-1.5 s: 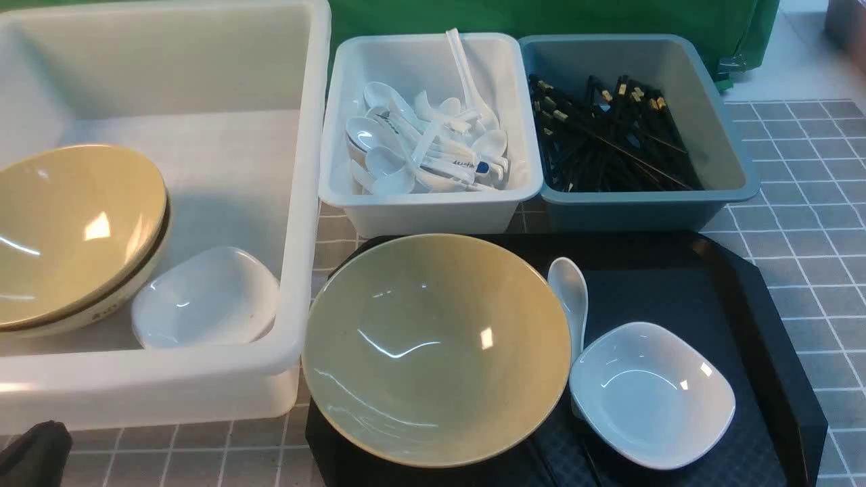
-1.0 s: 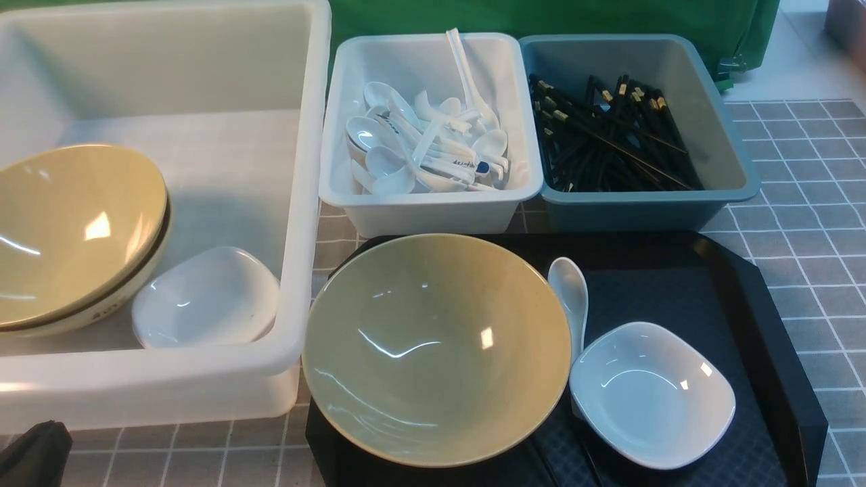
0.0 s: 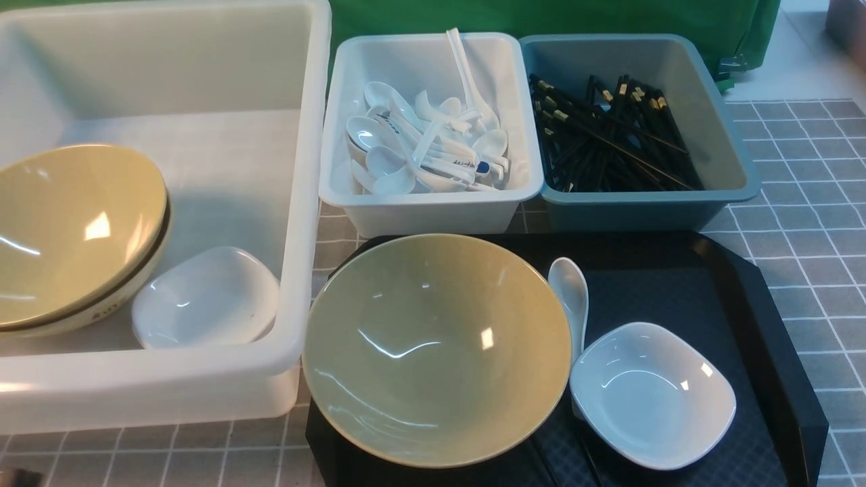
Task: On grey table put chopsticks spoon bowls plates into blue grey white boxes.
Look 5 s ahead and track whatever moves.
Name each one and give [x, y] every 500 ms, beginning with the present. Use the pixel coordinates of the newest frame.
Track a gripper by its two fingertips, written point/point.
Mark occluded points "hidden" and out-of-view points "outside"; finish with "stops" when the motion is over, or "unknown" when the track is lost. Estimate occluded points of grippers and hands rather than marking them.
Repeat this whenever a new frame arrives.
large beige bowl: [437, 350] [437, 350] [437, 350] [437, 350] [468, 350] [487, 350] [487, 350] [493, 308] [502, 237] [243, 218] [38, 207]
small white dish: [652, 395] [652, 395] [652, 395] [652, 395] [656, 396] [658, 396] [658, 396] [668, 397] [685, 399] stops
pair of black chopsticks: [533, 388] [533, 388] [533, 388] [533, 388] [547, 387] [555, 386] stops
robot's left gripper: outside outside [13, 38]/[13, 38] [429, 293]/[429, 294] [493, 339]/[493, 339] [556, 313]/[564, 318] [390, 239]/[436, 272] [425, 297]/[438, 307] [410, 155]/[411, 155] outside outside
robot's right gripper: outside outside outside [837, 384]/[841, 382] [822, 383]/[826, 381] stops

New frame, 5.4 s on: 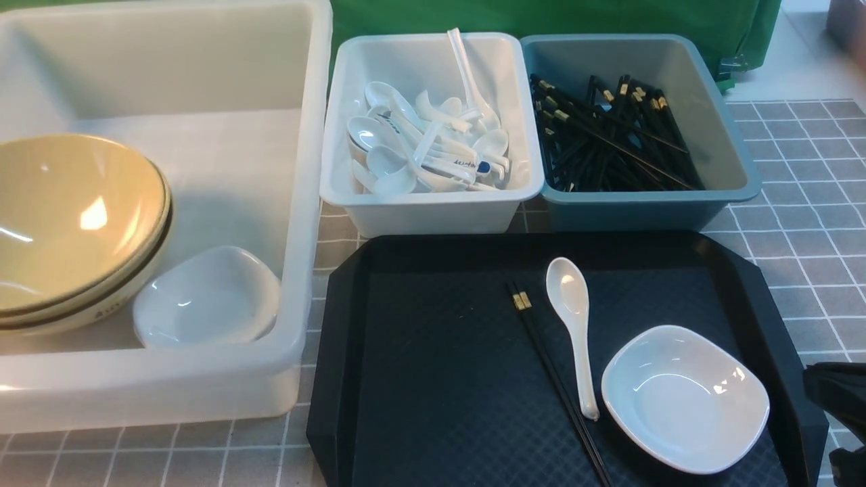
small white dish: [685, 399] [685, 399] [683, 399] [661, 394] [417, 250] [221, 231] [202, 302] stops
white soup spoon: [576, 329] [576, 329] [576, 329] [569, 325] [570, 305] [572, 294] [576, 295] [563, 298] [574, 294] [495, 123] [436, 99]
robot's left gripper: outside [18, 190]/[18, 190] [66, 262]/[66, 262] outside outside stops
robot's right gripper: [812, 385]/[822, 381] [791, 395]/[822, 384] [704, 359]/[746, 339] [685, 380]/[707, 369] [531, 144]/[536, 141] [230, 181]/[236, 176] [240, 245]/[273, 213] [559, 296]/[590, 272] [574, 331]/[592, 320] [516, 150]/[524, 145] [500, 208]/[543, 190]

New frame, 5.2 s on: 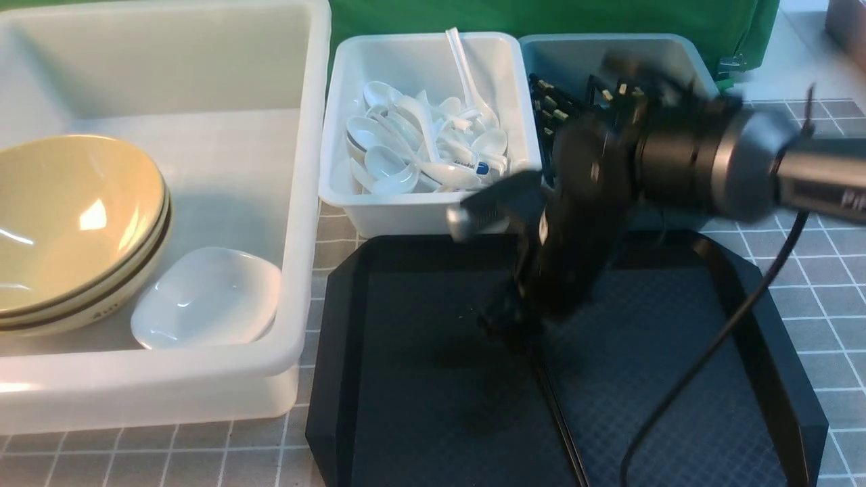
pair of black chopsticks: [549, 386] [567, 379] [585, 227] [602, 74] [595, 133] stops
robot's left gripper: outside outside outside outside outside outside outside outside outside outside [58, 437]/[58, 437]
robot's right gripper: [515, 334]/[555, 310] [526, 351]/[537, 343] [511, 240]/[523, 230] [590, 30]/[614, 24] [767, 47]/[771, 45] [853, 326]/[858, 323] outside outside stops

